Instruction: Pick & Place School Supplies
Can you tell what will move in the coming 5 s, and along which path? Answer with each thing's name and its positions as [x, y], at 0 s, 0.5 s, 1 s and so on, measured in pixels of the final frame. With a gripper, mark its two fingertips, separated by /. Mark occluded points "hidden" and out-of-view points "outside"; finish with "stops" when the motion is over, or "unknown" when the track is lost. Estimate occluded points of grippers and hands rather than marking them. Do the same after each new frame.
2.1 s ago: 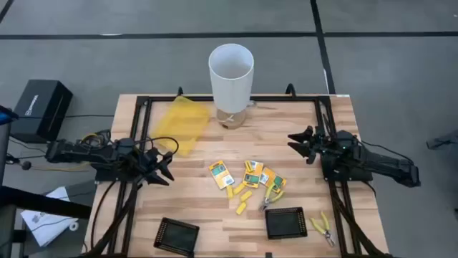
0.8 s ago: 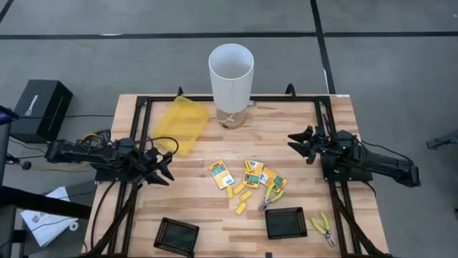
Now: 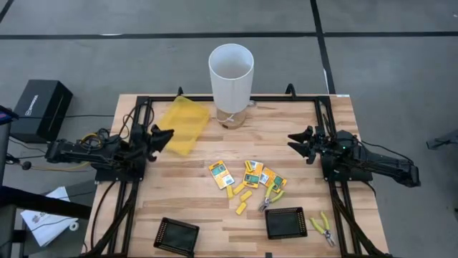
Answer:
robot's left gripper: [175, 131]/[174, 134] [174, 129]/[172, 131] [174, 127]/[173, 128] [179, 129]/[179, 131] [176, 125]/[176, 125] [171, 122]/[168, 122] [170, 109]/[169, 111] [196, 134]/[197, 137] [210, 132]/[211, 137] [210, 132]/[211, 137] [209, 135]/[210, 141]
robot's right gripper: [287, 143]/[287, 136] [287, 143]/[287, 136] [290, 130]/[293, 125] [296, 119]/[299, 118] [300, 114]/[300, 116] [316, 108]/[312, 105] [299, 88]/[299, 84] [275, 112]/[278, 107] [289, 146]/[294, 141] [288, 174]/[294, 170] [271, 179]/[279, 179]

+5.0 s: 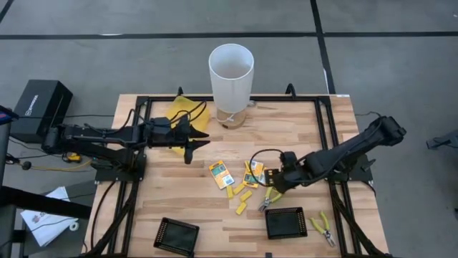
yellow-green handled pliers: [271, 197] [271, 197] [271, 197] [271, 197] [271, 198] [271, 196] [271, 190] [271, 184] [271, 179] [273, 188] [281, 205]
yellow and green card pack: [272, 180] [272, 180] [272, 180] [272, 180] [272, 180] [271, 179] [269, 175] [266, 172] [263, 169] stops
robot's right gripper: [272, 178]/[280, 178] [257, 190]/[265, 191] [266, 186]/[274, 188] [267, 185]/[275, 187] [266, 185]/[275, 187] [268, 185]/[275, 186] [270, 182]/[271, 182] [263, 169]/[264, 169] [266, 159]/[267, 159] [260, 182]/[261, 181] [270, 214]/[270, 213]

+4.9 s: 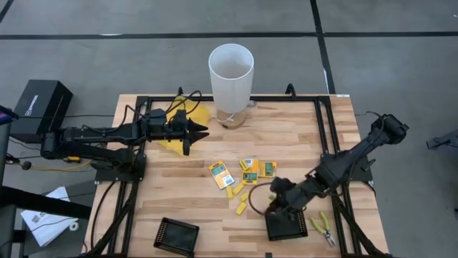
yellow-green handled pliers: [281, 205] hidden hidden hidden hidden [286, 225] stops
robot's right gripper: [268, 210]/[268, 209] [276, 230]/[276, 229] [277, 234]/[277, 233] [278, 234]/[277, 233] [277, 234]/[277, 231] [275, 235]/[275, 225] [290, 217]/[292, 208] [314, 217]/[322, 212] [320, 220]/[328, 217] stops

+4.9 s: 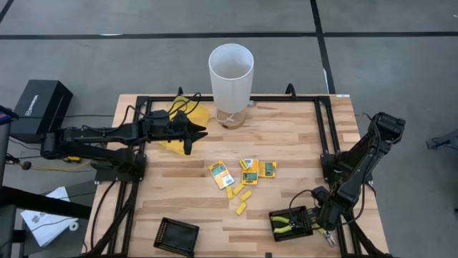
yellow-green handled pliers: [323, 229] [323, 229] [321, 229] [324, 218] [326, 210] [313, 205] [288, 200] [285, 195] [293, 212] [289, 220] [288, 223]
robot's right gripper: [320, 218]/[327, 216] [320, 217]/[325, 215] [322, 215]/[323, 215] [327, 207]/[328, 207] [329, 195]/[330, 195] [316, 190]/[316, 190] [287, 182]/[288, 181] [275, 185]/[275, 184] [279, 205]/[278, 204] [273, 218]/[272, 217] [276, 220]/[275, 219]

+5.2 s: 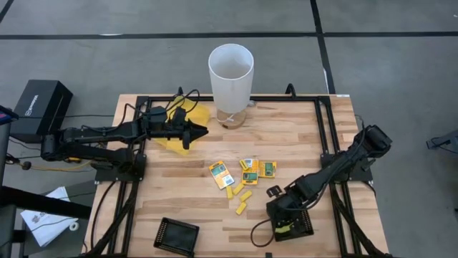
robot's left gripper: [207, 128]/[208, 131] [207, 128]/[208, 131] [207, 128]/[208, 131] [207, 124]/[208, 127] [207, 130]/[209, 134] [210, 140]/[211, 144] stops
robot's right gripper: [279, 219]/[279, 218] [280, 219]/[280, 218] [283, 219]/[278, 211] [265, 201]/[263, 194] [244, 171]/[249, 169] [249, 189]/[257, 189] [255, 185]/[262, 186] [251, 178]/[257, 181] [247, 174]/[253, 177] [247, 182]/[253, 185] [247, 176]/[253, 179]

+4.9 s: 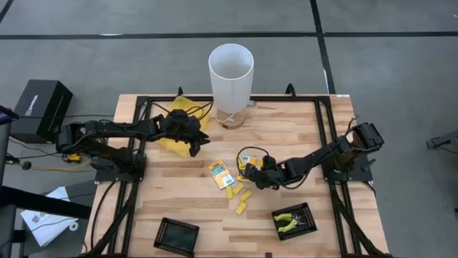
yellow and green card pack: [247, 169] [247, 169] [247, 169] [247, 169] [248, 167] [245, 165] [246, 161] [242, 143] [229, 132] [207, 133] [194, 138]
small yellow eraser: [241, 161] [241, 161] [241, 161] [240, 161] [241, 161] [236, 162] [229, 163] stops
robot's left gripper: [209, 137]/[210, 141] [209, 137]/[210, 142] [207, 139]/[209, 143] [207, 139]/[209, 143] [207, 140]/[208, 144] [207, 140]/[208, 144] [211, 137]/[212, 141] [206, 128]/[207, 131] [197, 121]/[196, 123] [196, 118]/[193, 120] [191, 118]/[186, 119]
robot's right gripper: [247, 177]/[253, 179] [247, 180]/[253, 182] [240, 181]/[246, 184] [244, 179]/[249, 181] [248, 173]/[253, 176] [249, 174]/[250, 174] [248, 169]/[248, 169] [247, 149]/[247, 149] [236, 136]/[236, 136] [216, 141]/[216, 141] [206, 146]/[206, 146]

